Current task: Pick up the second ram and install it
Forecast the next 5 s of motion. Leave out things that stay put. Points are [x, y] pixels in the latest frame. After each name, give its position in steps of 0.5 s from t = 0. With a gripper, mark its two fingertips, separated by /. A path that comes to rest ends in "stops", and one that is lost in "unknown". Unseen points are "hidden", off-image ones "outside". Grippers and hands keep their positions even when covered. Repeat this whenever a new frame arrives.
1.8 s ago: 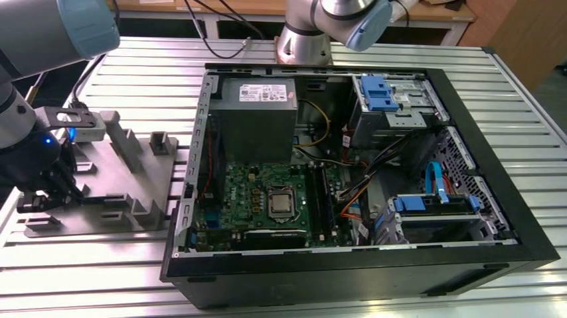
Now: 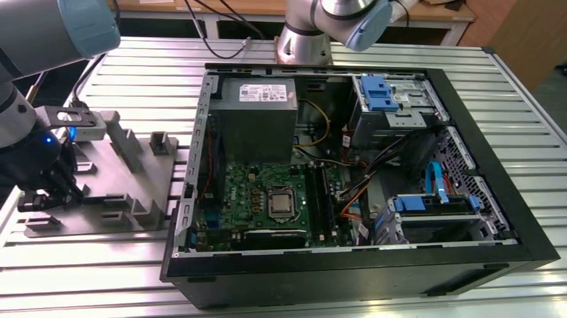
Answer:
dark blue RAM stick: [83, 202] [83, 202] [83, 202] [83, 202] [83, 202] [83, 202] [83, 201] [80, 198] [76, 193] [71, 187] [65, 180]
gripper: [85, 203]/[83, 208] [85, 203]/[83, 208] [84, 205]/[84, 206] [84, 205]/[84, 206] [84, 205]/[84, 206] [85, 205]/[84, 206] [84, 205]/[84, 206] [80, 201]/[80, 202] [75, 197]/[75, 197] [68, 191]/[68, 191] [61, 184]/[60, 184]

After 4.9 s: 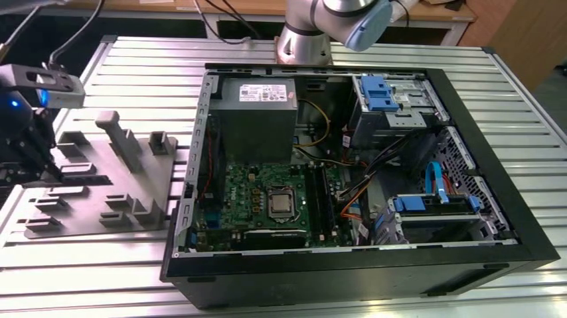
dark blue RAM stick: [66, 182] [58, 174] [49, 163] [37, 150] [26, 137] [15, 124] [4, 111] [4, 111] [6, 111] [11, 111] [19, 111]
gripper: [62, 185]/[62, 186] [54, 178]/[54, 178] [45, 169]/[45, 170] [35, 159]/[34, 160] [18, 142]/[17, 143] [5, 129]/[5, 130] outside outside outside [2, 118]/[1, 119] [10, 118]/[9, 119]

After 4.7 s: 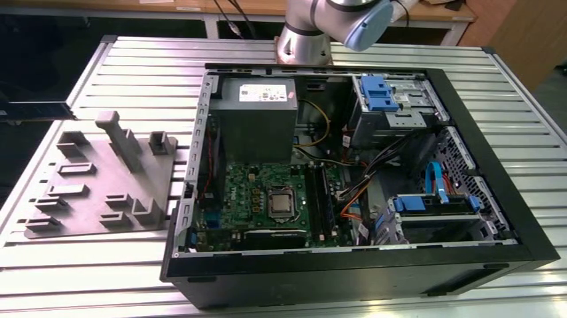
dark blue RAM stick: [13, 111] [22, 111] [34, 111] [49, 112] [63, 112] [77, 112] [90, 112] [103, 112] [117, 112] [133, 112] [150, 112]
gripper: [5, 118]/[4, 119] [13, 118]/[13, 119] [26, 118]/[25, 119] [41, 118]/[40, 118] [56, 118]/[56, 118] [73, 117]/[73, 118] [85, 117]/[85, 118] [96, 117]/[96, 118] [112, 117]/[112, 118] [129, 117]/[129, 118] [145, 117]/[145, 118]

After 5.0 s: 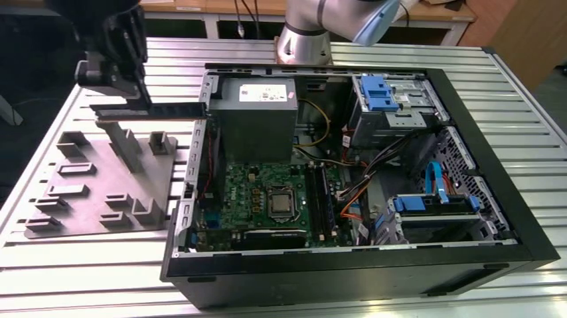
dark blue RAM stick: [150, 112] [161, 111] [176, 111] [190, 111] [206, 111] [220, 111] [236, 111] [254, 111] [273, 111] [286, 112] [296, 112]
gripper: [145, 117]/[145, 118] [157, 117]/[157, 118] [172, 117]/[172, 118] [187, 117]/[187, 118] [202, 117]/[202, 118] [214, 117]/[214, 117] [232, 117]/[232, 117] [251, 116]/[251, 117] [270, 116]/[270, 117] [288, 116]/[288, 117] [293, 116]/[293, 117]

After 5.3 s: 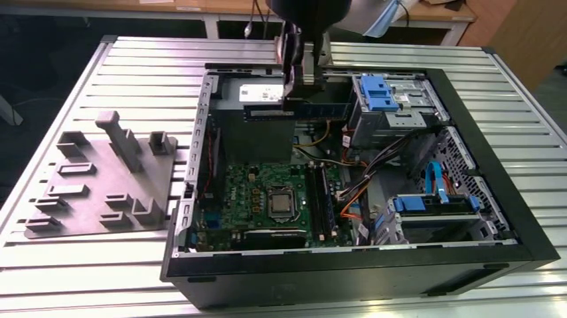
dark blue RAM stick: [296, 112] [295, 116] [295, 120] [295, 125] [294, 129] [293, 133] [293, 136] [292, 140] [292, 144] [292, 147] [292, 151]
gripper: [293, 117]/[293, 118] [292, 121]/[292, 122] [292, 126]/[292, 126] [292, 130]/[292, 131] [291, 134]/[291, 135] [291, 138]/[291, 139] [291, 141]/[291, 142] [290, 145]/[291, 146] [290, 149]/[290, 150] [290, 154]/[290, 155] [290, 156]/[290, 157]

